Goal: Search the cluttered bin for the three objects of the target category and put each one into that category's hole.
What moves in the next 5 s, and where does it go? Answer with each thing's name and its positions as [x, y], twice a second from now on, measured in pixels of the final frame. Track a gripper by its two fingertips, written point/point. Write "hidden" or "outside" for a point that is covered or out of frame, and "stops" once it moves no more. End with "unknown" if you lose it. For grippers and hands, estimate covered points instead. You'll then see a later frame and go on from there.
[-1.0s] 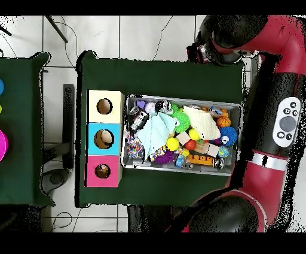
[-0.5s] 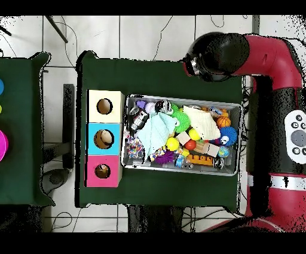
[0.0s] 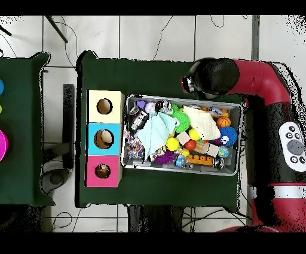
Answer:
gripper: [190, 85]/[200, 81] [189, 97]/[199, 94] [189, 99]/[198, 96] [186, 101]/[195, 98] [179, 106]/[188, 104] [175, 110]/[183, 108] [176, 109]/[184, 107] [180, 109]/[180, 109] [183, 113]/[183, 113] [189, 111]/[194, 110] [189, 109]/[201, 107]

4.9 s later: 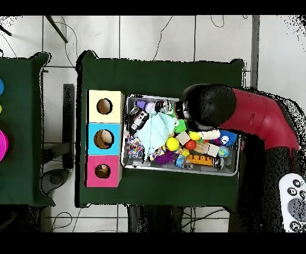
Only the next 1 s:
gripper: [189, 109]/[201, 107] [188, 103]/[198, 101] [190, 105]/[199, 104]

